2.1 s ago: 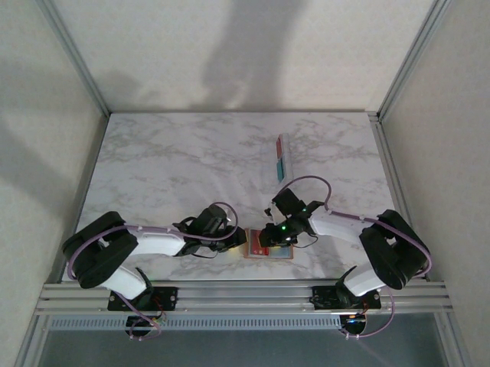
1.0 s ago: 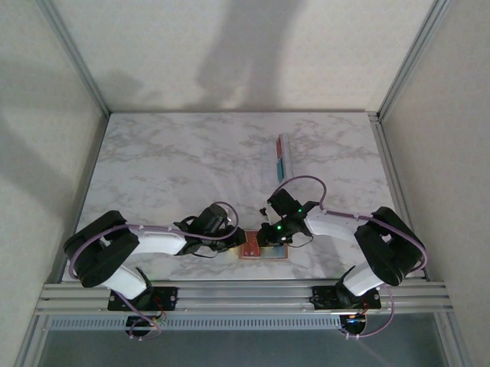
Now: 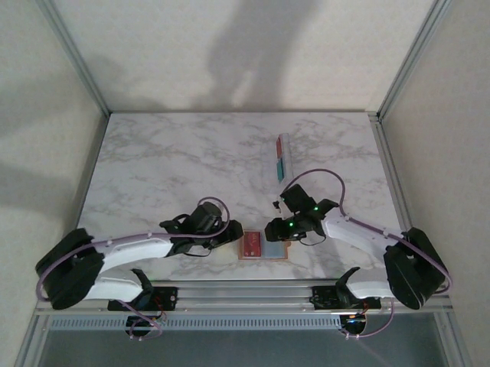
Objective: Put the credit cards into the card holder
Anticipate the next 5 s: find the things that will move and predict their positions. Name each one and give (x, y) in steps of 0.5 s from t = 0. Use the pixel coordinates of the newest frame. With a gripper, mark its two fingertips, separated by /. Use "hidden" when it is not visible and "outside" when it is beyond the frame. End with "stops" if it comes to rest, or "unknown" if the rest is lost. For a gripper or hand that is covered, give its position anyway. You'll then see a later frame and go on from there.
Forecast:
brown leather card holder: (263, 245) (263, 245) (261, 245) (261, 245) (249, 243) (244, 242) stops
red credit card: (252, 244) (252, 244) (250, 242) (250, 242) (238, 243) (233, 244) stops
robot's left gripper: (226, 238)/(241, 232) (208, 226)/(227, 215) (191, 216)/(211, 204) (191, 205)/(210, 195) (190, 213)/(208, 202) (186, 214)/(203, 202) (185, 212)/(203, 198) (186, 220)/(202, 205) (186, 225)/(202, 209) (187, 228)/(203, 213) (187, 230)/(202, 214)
robot's right gripper: (268, 237)/(278, 237) (277, 236)/(293, 236) (277, 242)/(283, 243) (276, 245)/(292, 247) (269, 242)/(275, 243) (268, 230)/(283, 230) (276, 153)/(296, 154) (273, 150)/(295, 145) (283, 147)/(303, 142) (292, 143)/(307, 138) (299, 142)/(301, 142)

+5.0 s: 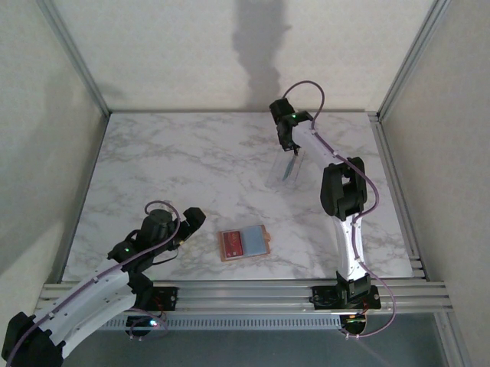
red credit card: hidden hidden hidden (283, 154) (264, 173) (260, 187) (258, 190) (245, 209) (237, 236) (235, 242) (236, 242)
robot's left gripper: (187, 230)/(202, 214) (187, 230)/(202, 214) (192, 214)/(205, 201) (209, 200)/(219, 189) (238, 191)/(244, 185) (255, 192)/(259, 188) (261, 190)/(261, 190) (244, 213)/(244, 213) (238, 238)/(238, 238) (237, 244)/(237, 244) (237, 244)/(237, 244)
robot's right gripper: (299, 142)/(301, 142) (299, 142)/(299, 142) (296, 137)/(296, 137) (291, 147)/(291, 147) (271, 169)/(271, 169) (266, 187)/(266, 187) (265, 185)/(269, 190) (265, 224)/(280, 225) (262, 239)/(277, 236) (261, 239)/(273, 236) (262, 240)/(270, 239)

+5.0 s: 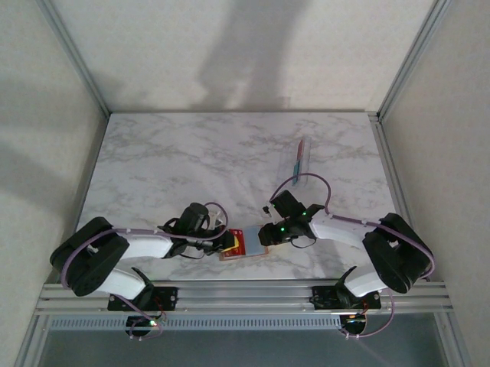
brown leather card holder: (243, 242) (242, 243) (241, 243) (240, 243) (240, 243) (241, 242) (239, 239) (233, 238) stops
red credit card: (231, 244) (230, 244) (230, 244) (229, 245) (229, 245) (230, 243) (228, 240) (222, 239) stops
robot's left gripper: (237, 244)/(237, 244) (235, 244)/(235, 244) (231, 246)/(231, 246) (234, 245)/(234, 245) (236, 244)/(236, 244) (242, 244)/(244, 243) (235, 237)/(246, 233) (220, 237)/(234, 231) (221, 236)/(233, 231) (223, 235)/(236, 231) (229, 235)/(241, 230)
robot's right gripper: (262, 240)/(270, 238) (260, 241)/(268, 239) (260, 241)/(267, 240) (260, 241)/(267, 239) (259, 241)/(267, 239) (257, 241)/(267, 239) (260, 234)/(272, 231) (257, 230)/(273, 226) (253, 231)/(270, 228) (251, 234)/(268, 231) (247, 235)/(263, 232)

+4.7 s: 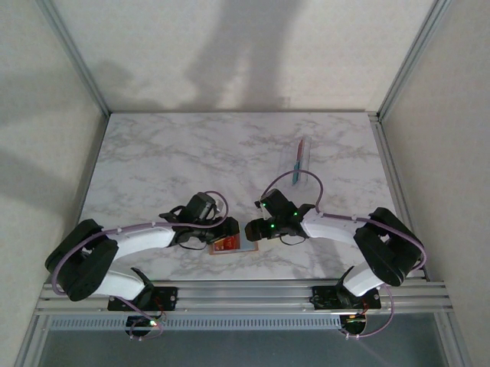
red credit card: (231, 237) (232, 237) (232, 237) (234, 237) (236, 238) (239, 239) (241, 238) (242, 238) (242, 237) (240, 237) (236, 238)
robot's left gripper: (226, 235)/(238, 230) (228, 235)/(240, 230) (209, 231)/(216, 227) (207, 238)/(214, 233) (207, 238)/(214, 234) (213, 232)/(216, 230) (220, 234)/(222, 232) (219, 233)/(221, 232) (220, 234)/(222, 232) (220, 233)/(222, 232) (215, 233)/(224, 228)
robot's right gripper: (249, 234)/(264, 231) (246, 234)/(268, 230) (231, 230)/(255, 221) (227, 234)/(251, 223) (234, 235)/(258, 223) (235, 235)/(259, 224) (235, 236)/(258, 226) (238, 235)/(262, 225) (235, 236)/(259, 226) (236, 236)/(260, 226) (241, 233)/(266, 224)

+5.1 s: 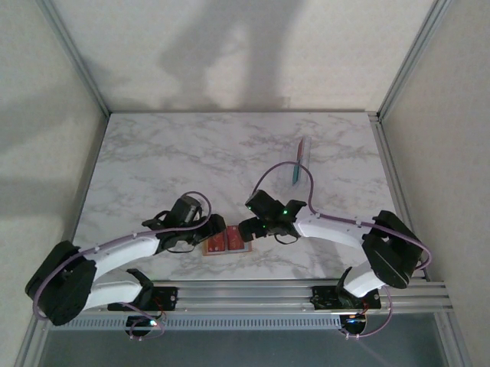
robot's left gripper: (209, 233)/(223, 226) (198, 237)/(214, 229) (199, 239)/(216, 231) (213, 236)/(228, 229) (221, 234)/(235, 227) (225, 233)/(238, 226) (224, 232)/(236, 226) (223, 232)/(234, 226) (222, 232)/(233, 227) (211, 227)/(220, 222) (216, 240)/(225, 236)
robot's right gripper: (246, 232)/(269, 224) (247, 237)/(263, 230) (247, 232)/(248, 232) (241, 235)/(241, 235) (240, 234)/(242, 234) (250, 230)/(254, 229) (251, 231)/(254, 230) (252, 230)/(252, 230) (250, 232)/(250, 232) (246, 231)/(246, 231) (243, 231)/(243, 231)

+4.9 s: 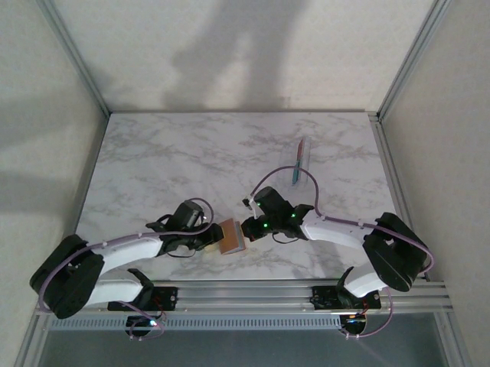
robot's left gripper: (214, 240)/(222, 236) (218, 240)/(225, 237) (219, 239)/(226, 236) (222, 238)/(227, 235) (221, 238)/(227, 235) (220, 237)/(225, 234) (184, 200)/(197, 191) (153, 180)/(177, 166) (146, 186)/(175, 185) (133, 182)/(160, 179) (133, 177)/(160, 173)
robot's right gripper: (243, 230)/(243, 230) (242, 234)/(242, 234) (237, 234)/(237, 234) (234, 235)/(234, 235) (234, 235)/(234, 235) (233, 235)/(234, 235) (234, 197)/(251, 192) (306, 181)/(337, 177) (335, 196)/(363, 200) (321, 183)/(347, 185) (321, 175)/(346, 177)

